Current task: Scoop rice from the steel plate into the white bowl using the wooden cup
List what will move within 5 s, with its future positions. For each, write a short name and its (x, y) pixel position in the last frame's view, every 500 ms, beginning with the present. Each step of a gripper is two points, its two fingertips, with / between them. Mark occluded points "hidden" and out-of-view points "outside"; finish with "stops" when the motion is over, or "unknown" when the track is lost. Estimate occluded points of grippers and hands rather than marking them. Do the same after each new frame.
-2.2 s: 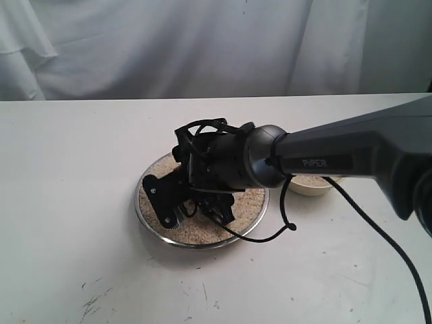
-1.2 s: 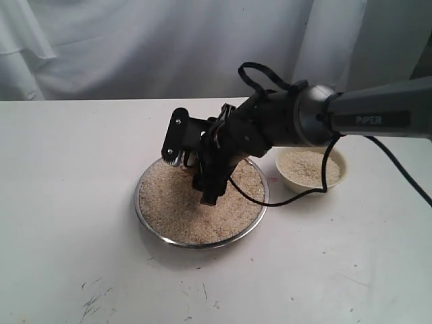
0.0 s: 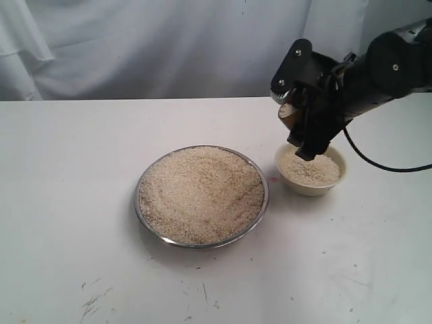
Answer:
wooden cup: (296, 117) (314, 122) (331, 126) (336, 135) (338, 141) hidden hidden hidden hidden hidden hidden
robot's right gripper: (296, 140)/(317, 102) (334, 134)/(355, 96) (342, 149)/(359, 109) (330, 154)/(349, 115) (334, 156)/(344, 113) (342, 154)/(342, 111) (349, 144)/(343, 102) (342, 145)/(331, 105) (353, 144)/(336, 106) (355, 143)/(334, 107) (352, 143)/(327, 109)

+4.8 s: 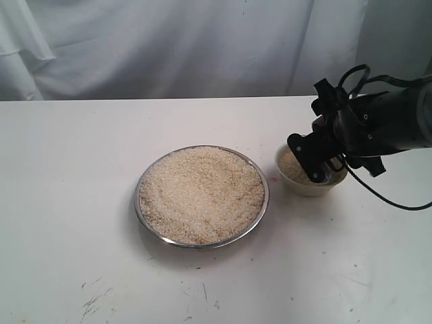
wooden cup: hidden (340, 121) (337, 117) (337, 115) (335, 110) hidden hidden (341, 142) (351, 165) (355, 188) (340, 209)
robot's right gripper: (353, 145)/(329, 110) (352, 145)/(325, 112) (348, 140)/(319, 108) (351, 135)/(319, 105) (348, 128)/(313, 100) (353, 133)/(319, 103) (356, 134)/(353, 86) (309, 144)/(350, 111) (328, 181)/(374, 154) (322, 199)/(368, 170) (309, 225)/(347, 197)

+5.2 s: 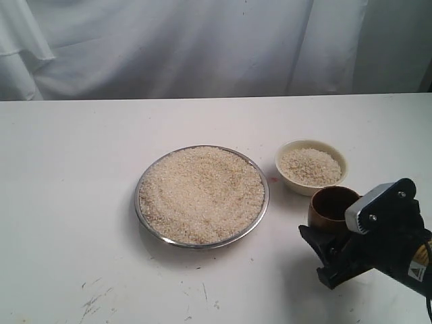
wooden cup: (335, 217) (321, 226) (311, 227) (307, 226) (302, 225) (300, 225) (301, 225) (303, 224) (304, 223) stops
robot's right gripper: (306, 228)/(343, 200) (290, 245)/(321, 214) (283, 237)/(313, 205) (281, 245)/(310, 213) (275, 242)/(303, 210) (274, 241)/(301, 209) (275, 238)/(304, 208) (277, 236)/(306, 207) (279, 236)/(311, 208) (278, 236)/(315, 206) (273, 225)/(314, 190)

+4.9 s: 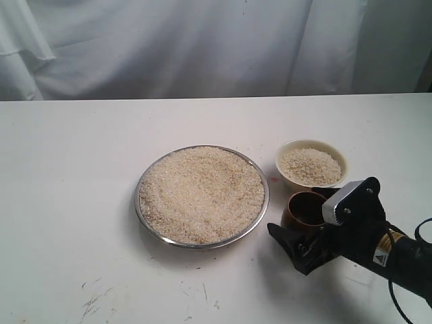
robot's right gripper: (273, 228)/(314, 193) (270, 209)/(313, 173) (294, 146)/(334, 122) (352, 114)/(352, 114) (384, 78)/(384, 78) outside outside outside outside outside outside

